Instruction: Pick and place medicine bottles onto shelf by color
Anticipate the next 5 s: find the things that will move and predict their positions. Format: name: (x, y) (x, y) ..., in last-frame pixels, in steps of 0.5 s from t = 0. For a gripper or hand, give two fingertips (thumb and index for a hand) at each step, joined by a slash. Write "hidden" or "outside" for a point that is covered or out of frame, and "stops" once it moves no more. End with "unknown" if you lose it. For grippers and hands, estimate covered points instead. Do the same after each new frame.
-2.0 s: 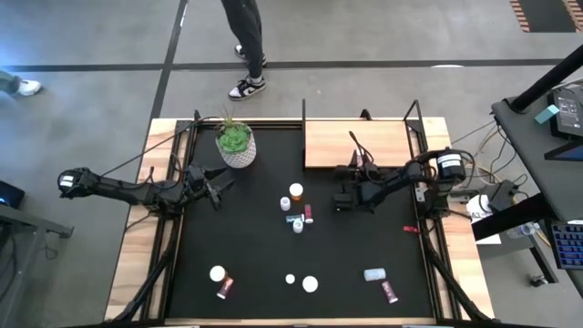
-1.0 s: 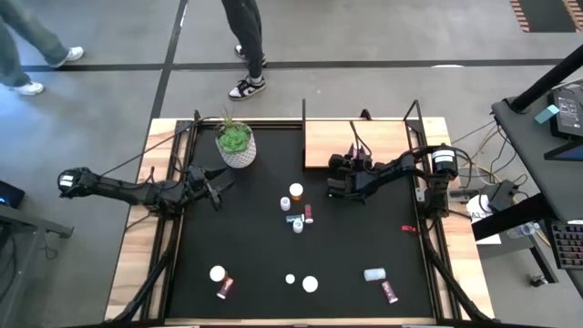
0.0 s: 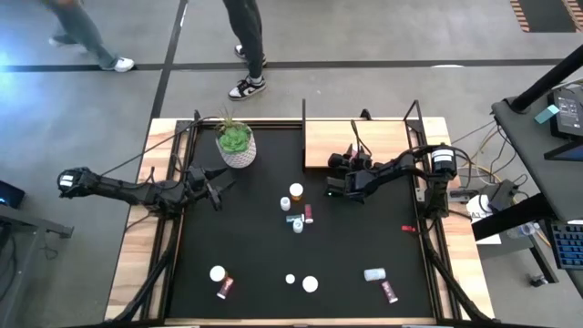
small pink bottle with white cap: (355, 151) (355, 152) (355, 152) (355, 152) (355, 152) (355, 152) (355, 152) (355, 152) (359, 148) (373, 137) (383, 127)
right gripper: (352, 144)/(360, 146) (347, 147)/(364, 150) (349, 153)/(368, 155) (355, 159)/(374, 159) (352, 155)/(371, 157) (347, 149)/(365, 153) (347, 149)/(363, 152) (350, 149)/(360, 151) (356, 145)/(363, 147) (370, 131)/(377, 135) (380, 122)/(387, 127)

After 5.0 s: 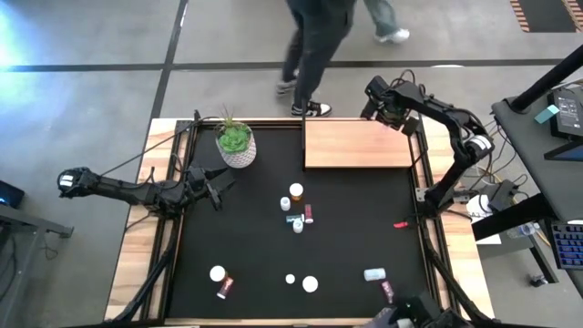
right gripper: (380, 122)/(387, 127) (381, 124)/(388, 128) (382, 124)/(390, 128) (381, 122)/(394, 128) (367, 131)/(384, 136) (348, 148)/(366, 149) (320, 181)/(331, 169) (300, 197)/(309, 182) (292, 199)/(303, 184) stops
gloved human hand: (394, 308)/(407, 314) (392, 294)/(404, 302) (391, 293)/(404, 301) (387, 294)/(402, 301) outside outside outside outside outside outside outside

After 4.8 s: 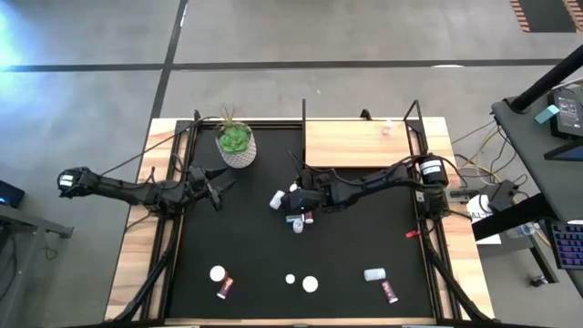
orange bottle with white cap: (296, 191) (298, 191) (301, 191) (329, 185) (359, 165) (369, 147) (367, 133) hidden hidden hidden hidden
right gripper: (291, 195)/(302, 186) (292, 195)/(302, 187) (295, 195)/(305, 187) (322, 187)/(334, 179) (352, 163)/(365, 158) (362, 144)/(375, 144) (361, 132)/(374, 133) (361, 124)/(374, 127) stops

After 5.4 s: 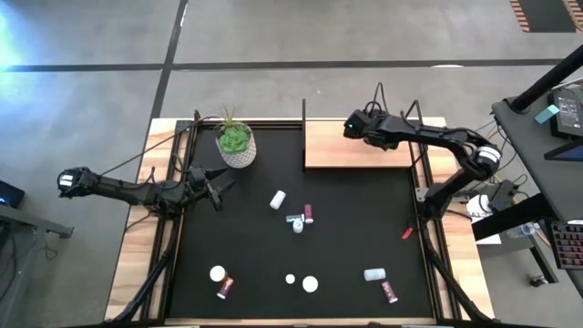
white medicine bottle: (298, 226) (298, 226) (298, 226) (298, 226) (298, 226) (298, 226) hidden hidden (310, 228) stops
right gripper: (362, 126)/(380, 130) (343, 158)/(360, 154) (321, 194)/(335, 181) (303, 222)/(313, 205) (293, 233)/(303, 216) (289, 233)/(299, 218) (290, 232)/(297, 221) (293, 231)/(299, 223) (306, 232)/(312, 223) stops

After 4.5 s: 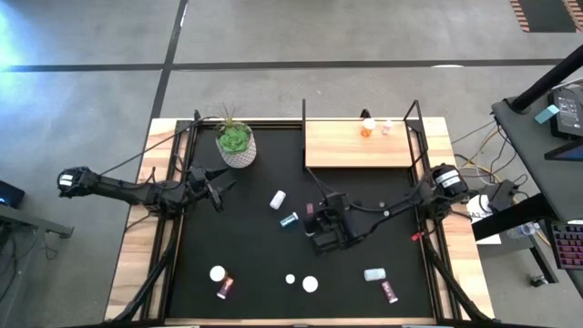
white medicine bottle: (311, 229) (311, 229) (311, 229) (311, 229) (311, 229) (311, 229) (311, 228) (311, 227) (321, 212) (338, 181) (347, 157)
right gripper: (305, 235)/(313, 220) (304, 235)/(315, 222) (302, 234)/(318, 223) (302, 234)/(319, 223) (302, 232)/(318, 222) (303, 229)/(317, 221) (304, 229)/(316, 221) (305, 228)/(315, 221) (316, 214)/(326, 207) (332, 182)/(343, 177) (342, 148)/(353, 146)

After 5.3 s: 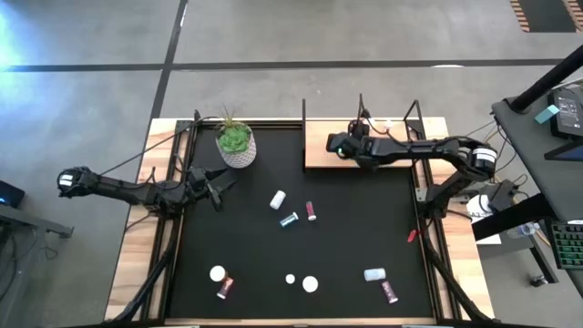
right gripper: (343, 136)/(354, 136) (343, 127)/(354, 128) (343, 127)/(354, 129) (343, 128)/(354, 131) (343, 129)/(354, 132) (343, 129)/(355, 132) (342, 128)/(356, 132) (340, 126)/(358, 130) (341, 133)/(359, 135) (347, 153)/(365, 150) (346, 182)/(362, 174)

